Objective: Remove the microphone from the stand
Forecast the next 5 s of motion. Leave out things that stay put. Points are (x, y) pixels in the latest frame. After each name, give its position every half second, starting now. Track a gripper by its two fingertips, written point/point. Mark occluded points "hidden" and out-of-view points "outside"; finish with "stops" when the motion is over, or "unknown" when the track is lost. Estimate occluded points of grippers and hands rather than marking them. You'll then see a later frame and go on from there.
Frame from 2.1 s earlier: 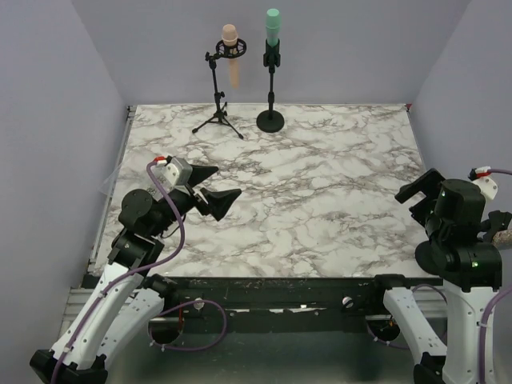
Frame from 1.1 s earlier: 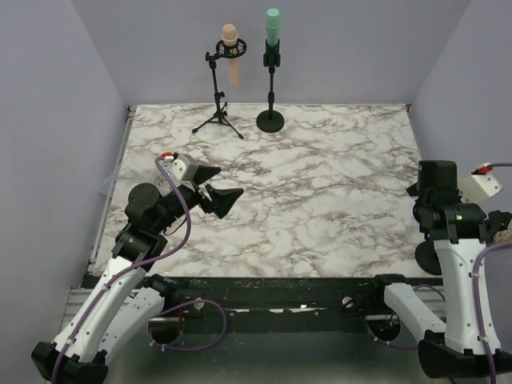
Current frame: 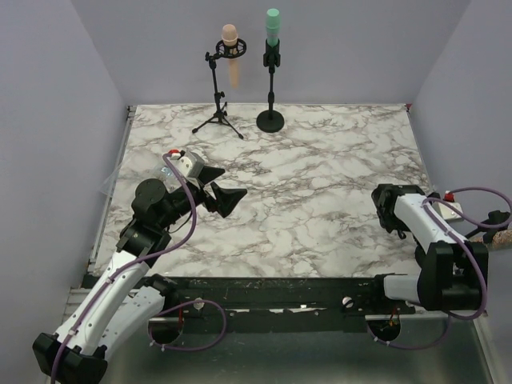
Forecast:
glittery microphone with silver head: (498, 239) (498, 239) (498, 239) (498, 239) (494, 233) (489, 223) (484, 214) (450, 189) (404, 171) (367, 157) (367, 157)
black round-base microphone stand: (456, 244) (456, 244) (456, 244) (456, 244) (453, 239) (448, 231) (442, 222) (404, 205) (364, 192) (332, 182) (332, 182)
robot's left gripper: (226, 170)/(247, 189) (230, 172)/(250, 192) (232, 174)/(252, 194) stops
robot's right gripper: (443, 221)/(451, 249) (449, 219)/(458, 247) (454, 222)/(463, 249) (457, 227)/(465, 253) (461, 233)/(465, 247) (462, 236)/(464, 243) (447, 222)/(450, 229) (388, 185)/(393, 190) (333, 176)/(339, 180) (325, 176)/(350, 188) (302, 183)/(326, 199)

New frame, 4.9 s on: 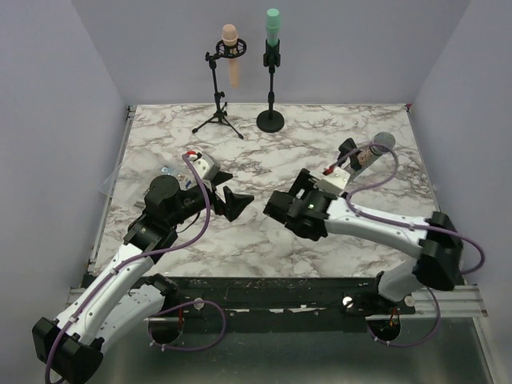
glittery microphone with silver head: (367, 157) (367, 157) (367, 157) (367, 157) (367, 157) (361, 158) (350, 161) (295, 168) (259, 180) stops
black round-base microphone stand: (332, 182) (332, 182) (332, 182) (332, 182) (332, 182) (327, 185) (318, 191) (271, 212) (243, 226) stops
robot's left gripper: (234, 176)/(254, 196) (234, 175)/(254, 195) (238, 174)/(256, 196) (240, 175)/(258, 199) (241, 176)/(258, 200) (241, 176)/(258, 200) (243, 177)/(259, 203) (228, 176)/(248, 198) (196, 183)/(222, 199) (204, 186)/(229, 201) (222, 190)/(242, 211)
robot's right gripper: (307, 181)/(334, 196) (280, 184)/(302, 190) (346, 186)/(375, 194) (357, 158)/(392, 167) (357, 141)/(390, 153) (364, 141)/(381, 146) (337, 146)/(350, 145) (274, 162)/(283, 155) (236, 173)/(245, 164) (237, 174)/(253, 162) (247, 182)/(270, 167)

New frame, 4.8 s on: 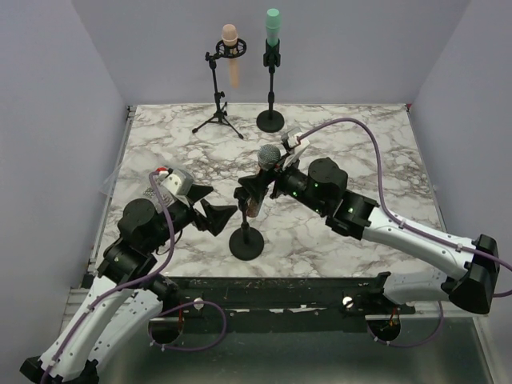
glittery microphone with silver head: (262, 180) (262, 180) (262, 180) (262, 180) (262, 179) (260, 178) (262, 178) (263, 178) (260, 177) (257, 177) (268, 169)
black round-base microphone stand: (246, 225) (246, 225) (246, 225) (246, 225) (246, 225) (245, 225) (241, 228) (238, 231) (237, 231) (237, 230) (231, 224)
robot's left gripper: (215, 188)/(237, 206) (225, 185)/(244, 209) (232, 185)/(250, 206) (236, 187)/(255, 205) (239, 188)/(254, 201) (242, 189)/(252, 197) (240, 187)/(254, 200) (246, 190)/(250, 193) (243, 188)/(250, 195) (238, 178)/(254, 193) (243, 185)/(249, 191)
robot's right gripper: (240, 178)/(260, 164) (277, 182)/(302, 171) (300, 207)/(331, 204) (294, 190)/(324, 185) (256, 184)/(277, 172) (251, 177)/(268, 169) (250, 173)/(266, 167) (252, 173)/(262, 169) (251, 171)/(261, 167) (246, 171)/(256, 165) (246, 171)/(256, 165)

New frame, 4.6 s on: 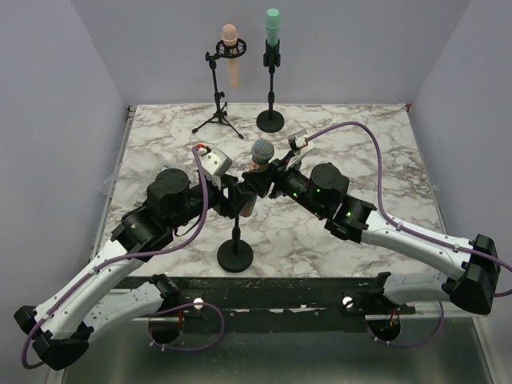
glittery microphone with silver head: (256, 177) (271, 167) (287, 158) (297, 157) (296, 164) (295, 171) (297, 173) (299, 175) (299, 180) (299, 187) (308, 174)
black round-base microphone stand: (237, 230) (229, 222) (222, 214) (213, 202) (207, 197) (205, 197) (206, 199) (208, 201) (211, 204) stops
robot's left gripper: (239, 180)/(253, 192) (245, 186)/(248, 189) (234, 182)/(240, 187) (208, 164)/(217, 167) (195, 161)/(205, 162) (193, 167)/(202, 167) (198, 177)/(207, 177) (198, 184)/(209, 183) (189, 179)/(220, 180) (172, 152)/(208, 157) (181, 146)/(217, 157)
robot's right gripper: (246, 171)/(256, 165) (246, 170)/(256, 165) (263, 153)/(275, 150) (288, 148)/(301, 146) (286, 157)/(299, 155) (286, 164)/(299, 161) (289, 166)/(302, 163) (290, 168)/(302, 166) (290, 172)/(302, 170) (288, 185)/(300, 183) (303, 161)/(314, 163)

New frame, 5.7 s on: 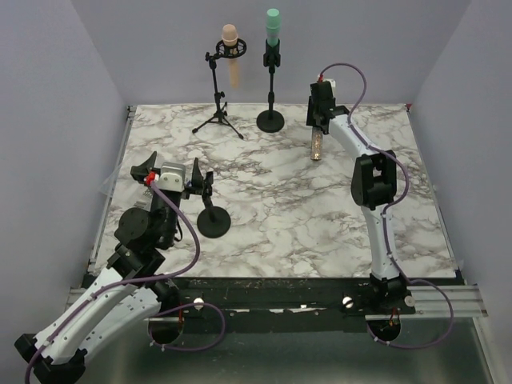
robot's right gripper: (313, 122)/(323, 122) (309, 125)/(319, 125) (306, 123)/(319, 123) (301, 122)/(323, 122) (303, 91)/(328, 93) (280, 73)/(306, 74) (261, 56)/(287, 58) (256, 66)/(282, 66) (259, 62)/(277, 61) (259, 68)/(271, 67) (262, 66)/(283, 65)

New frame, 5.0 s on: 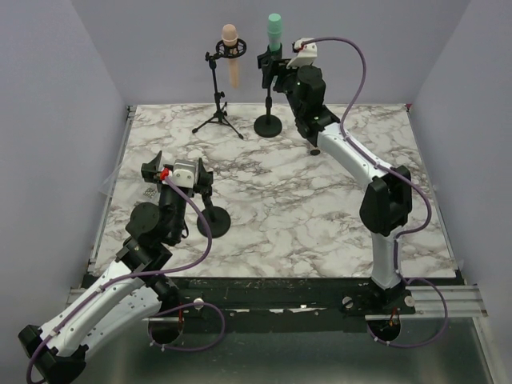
green microphone: (274, 43) (275, 44) (276, 46) (278, 47) (277, 56) (276, 76) (280, 104) (276, 129) (273, 146) stops
black round-base microphone stand: (268, 98) (268, 98) (269, 98) (270, 98) (269, 108) (266, 128) (267, 155) (264, 176) (262, 191) stops
robot's left gripper: (165, 151)/(201, 158) (165, 151)/(201, 158) (164, 151)/(201, 158) (165, 151)/(201, 158) (168, 151)/(204, 159) (170, 152)/(205, 159) (171, 152)/(206, 159) (172, 152)/(207, 160) (169, 153)/(205, 160) (171, 154)/(206, 162) (194, 153)/(227, 167)
robot's right gripper: (262, 67)/(284, 66) (261, 89)/(282, 85) (256, 91)/(270, 88) (262, 94)/(266, 93) (266, 102)/(269, 101) (262, 119)/(266, 119) (264, 149)/(268, 149) (263, 178)/(268, 178) (261, 191)/(265, 192) (254, 210)/(281, 206) (277, 216)/(304, 205)

